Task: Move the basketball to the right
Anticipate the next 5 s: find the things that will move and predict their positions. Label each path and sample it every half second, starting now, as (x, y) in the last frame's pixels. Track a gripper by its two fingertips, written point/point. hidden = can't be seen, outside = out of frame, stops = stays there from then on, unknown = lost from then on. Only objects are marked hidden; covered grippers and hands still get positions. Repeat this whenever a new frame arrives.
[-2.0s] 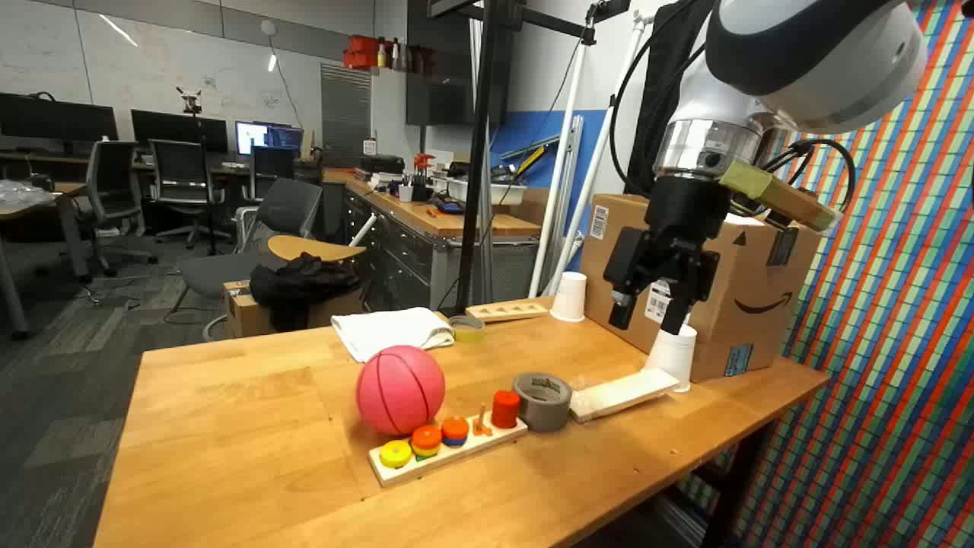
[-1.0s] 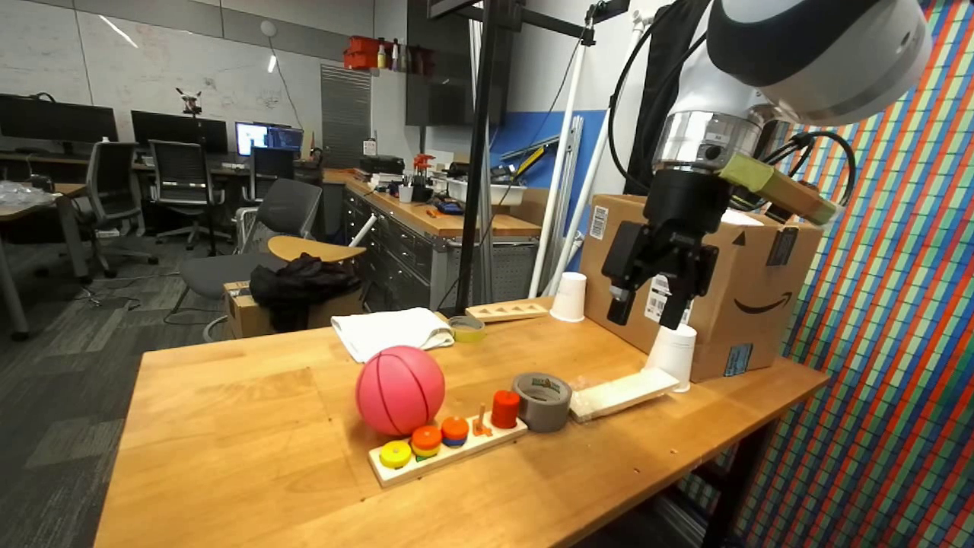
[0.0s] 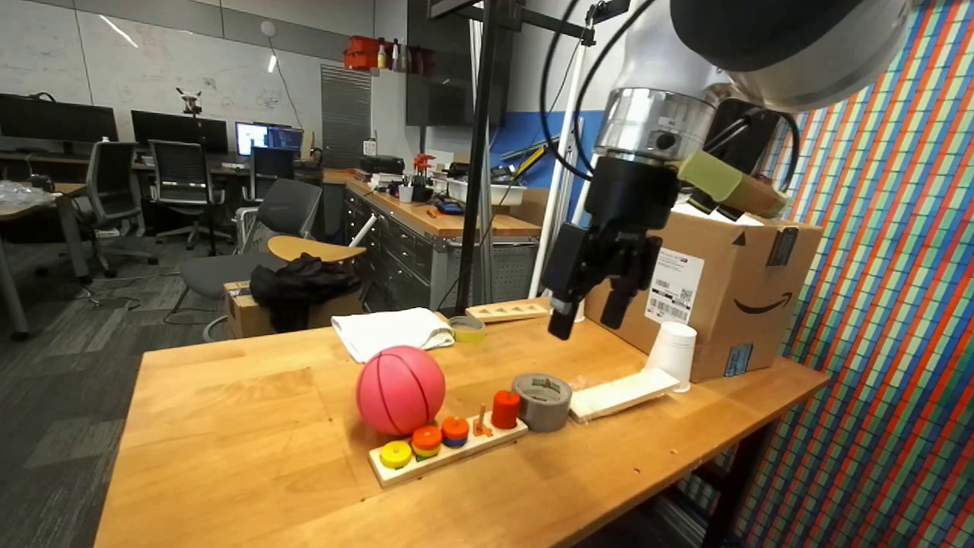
pink basketball: (400, 390) (400, 390) (400, 390) (400, 390) (400, 390) (400, 390) (401, 390) (433, 370) (458, 352) (469, 343) (478, 333)
gripper: (609, 324)/(562, 335) (471, 332)/(408, 381) (372, 315)/(303, 363) (301, 334)/(220, 373) (321, 370)/(243, 402) (318, 404)/(236, 432) (340, 400)/(277, 425) (427, 337)/(383, 349) (516, 244)/(480, 252) (490, 321)/(454, 341) (458, 366)/(422, 400)

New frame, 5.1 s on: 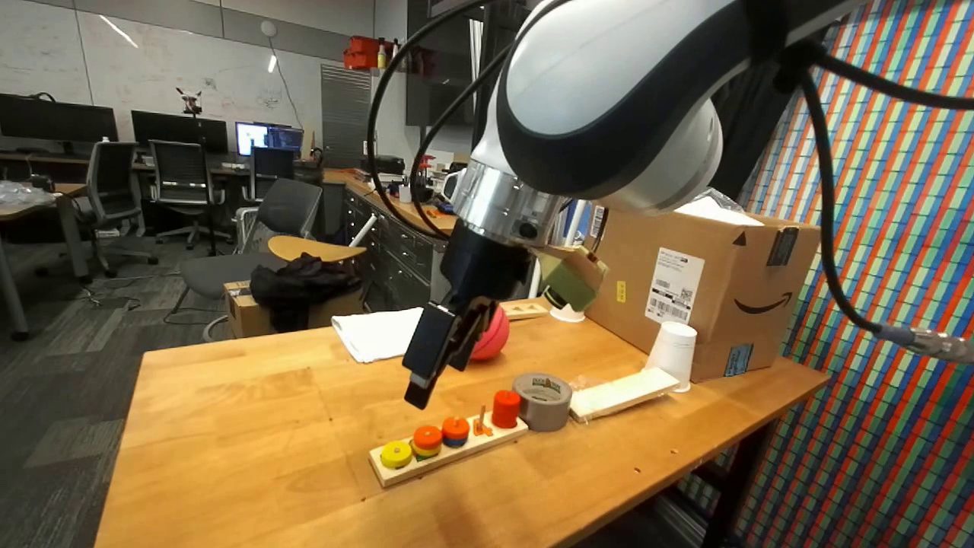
pink basketball: (479, 332) (514, 328) (536, 320) (553, 309) (553, 308) (546, 312) (538, 316) (540, 315) (541, 313) (536, 312) (547, 310)
gripper: (454, 367)/(418, 402) (417, 370)/(376, 406) (398, 352)/(358, 379) (446, 348)/(410, 369) (476, 339)/(441, 355) (481, 320)/(446, 333) (468, 303)/(432, 314) (459, 296)/(425, 307) (486, 297)/(454, 306) (537, 291)/(506, 298) (615, 229)/(582, 238)

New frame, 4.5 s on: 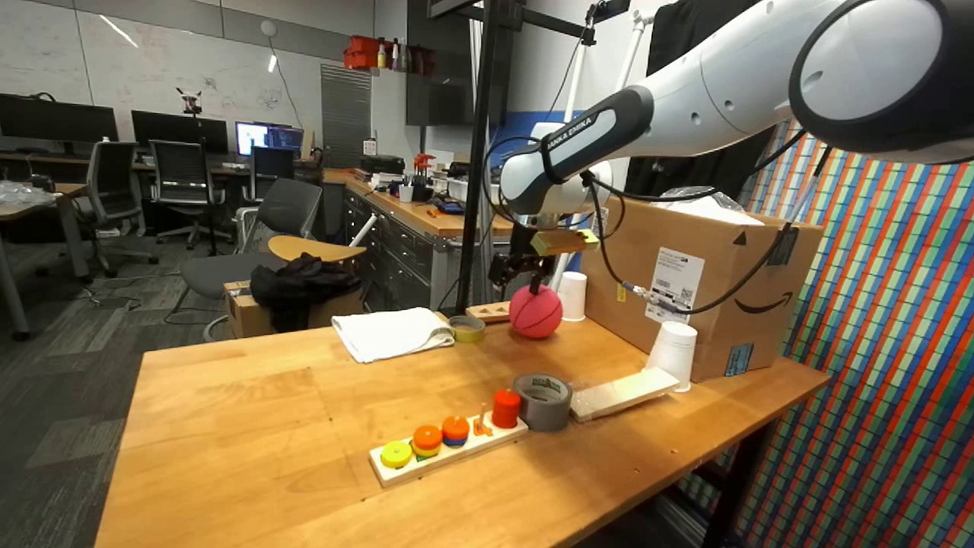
pink basketball: (536, 312) (546, 311) (557, 309) (534, 311) stops
gripper: (533, 293)/(501, 301) (613, 233)/(580, 241) (597, 225)/(564, 237) (557, 235)/(529, 259) (503, 242)/(482, 280) (463, 259)/(446, 301) (464, 260)/(448, 299) (490, 270)/(475, 306) (505, 279)/(492, 314) (504, 280)/(495, 316) (522, 285)/(514, 321)

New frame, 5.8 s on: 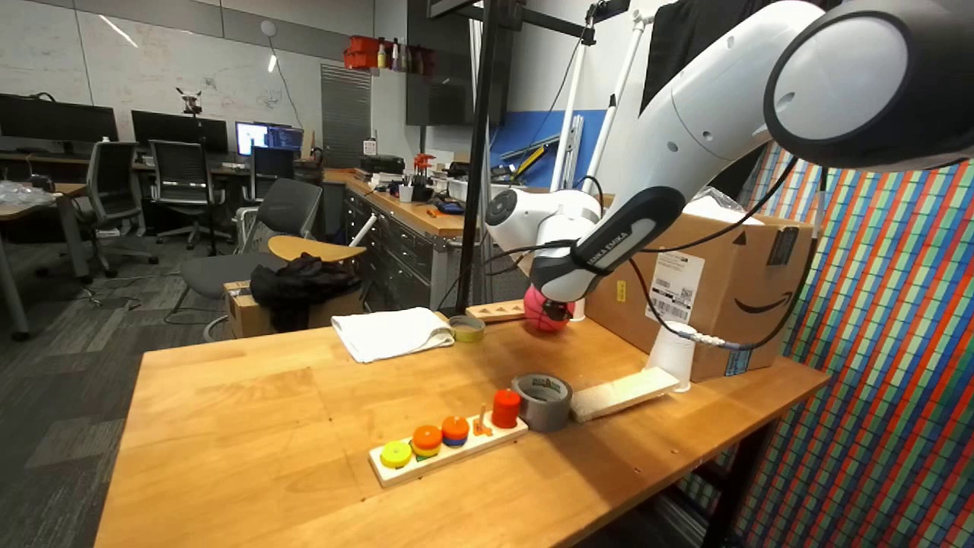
pink basketball: (548, 307) (555, 311) (558, 319) (569, 331) (588, 331) (596, 324) (597, 324) (593, 329) (597, 327) (608, 325) (605, 323)
gripper: (579, 281)/(568, 315) (618, 265)/(604, 299) (589, 256)/(574, 293) (563, 259)/(549, 300) (533, 273)/(521, 317) (557, 300)/(546, 343) (577, 320)/(565, 362) (584, 311)/(564, 346) (598, 310)/(574, 340) (618, 304)/(594, 333) (617, 289)/(596, 319)

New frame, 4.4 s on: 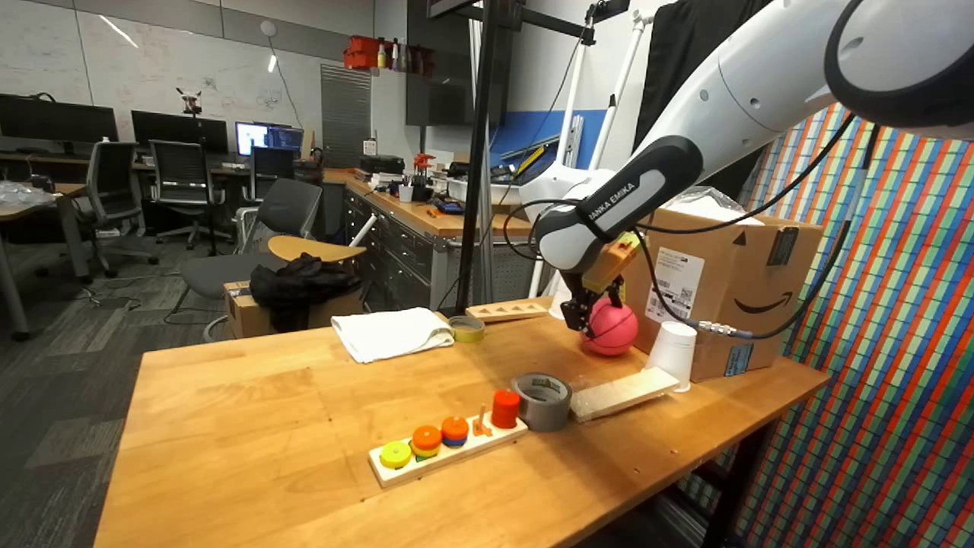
pink basketball: (609, 326) (606, 323) (600, 324) (593, 326) (589, 327) (581, 328) (572, 323) (569, 322) (575, 324) (585, 322) (597, 318)
gripper: (617, 307)/(593, 335) (617, 292)/(595, 321) (621, 284)/(604, 319) (608, 289)/(591, 325) (543, 292)/(525, 332) (527, 315)/(508, 354) (530, 320)/(511, 357) (523, 326)/(503, 359) (538, 323)/(514, 348) (562, 310)/(539, 333) (586, 232)/(566, 260)

